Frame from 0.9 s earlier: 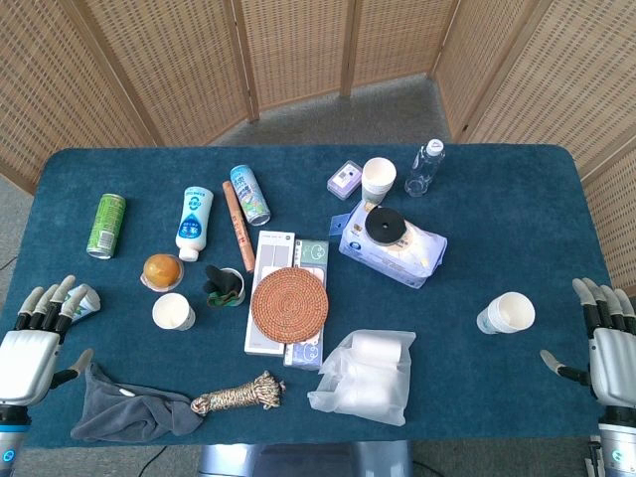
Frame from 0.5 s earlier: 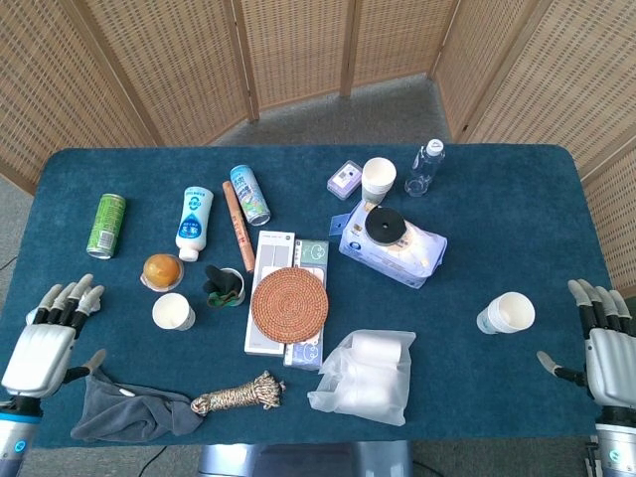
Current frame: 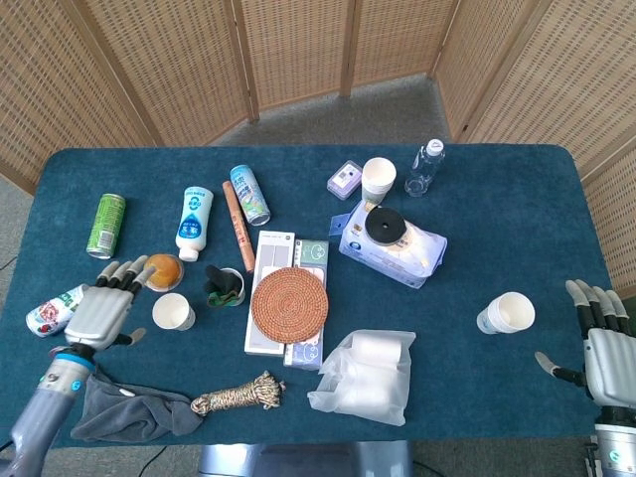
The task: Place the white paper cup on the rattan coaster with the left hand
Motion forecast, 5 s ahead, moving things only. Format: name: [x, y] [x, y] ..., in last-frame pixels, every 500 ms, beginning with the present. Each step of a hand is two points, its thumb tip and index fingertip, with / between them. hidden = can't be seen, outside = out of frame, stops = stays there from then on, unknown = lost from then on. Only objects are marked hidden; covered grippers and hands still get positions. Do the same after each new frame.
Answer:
white paper cup: [174, 312] [174, 312] [174, 312] [174, 312] [172, 311] [168, 308] [174, 293] [238, 281] [284, 290] [291, 299] [293, 300]
left robot hand: [143, 331]/[154, 268] [164, 334]/[178, 273] [175, 336]/[188, 277] [184, 336]/[196, 281] [182, 329]/[190, 294] [177, 325]/[183, 292] [181, 309]/[187, 273] [244, 298]/[253, 263] [289, 307]/[302, 272] [295, 317]/[310, 283] [297, 319]/[312, 285]
right robot hand: [537, 354]/[568, 282] [541, 352]/[575, 281] [544, 352]/[577, 280] [544, 352]/[577, 280] [546, 351]/[580, 280] [546, 351]/[580, 280] [543, 353]/[576, 281] [543, 353]/[577, 281] [546, 355]/[582, 284] [547, 360]/[583, 289] [546, 352]/[582, 281]

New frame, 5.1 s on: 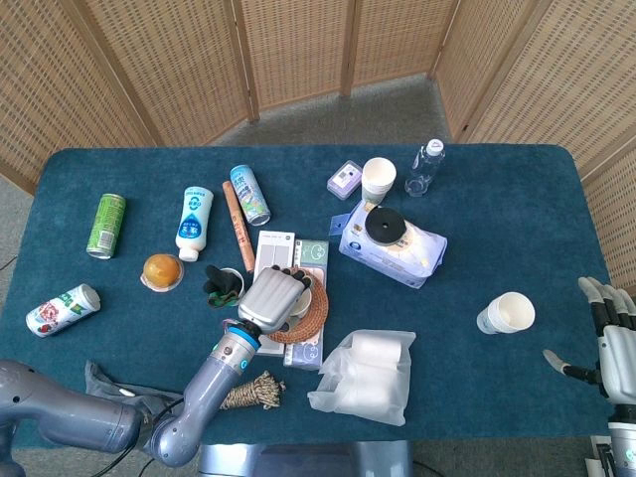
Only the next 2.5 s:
left robot hand: [297, 319]/[312, 285] [293, 318]/[310, 280] [289, 316]/[314, 262] [273, 304]/[295, 242] [223, 290]/[237, 222] [175, 287]/[181, 217]

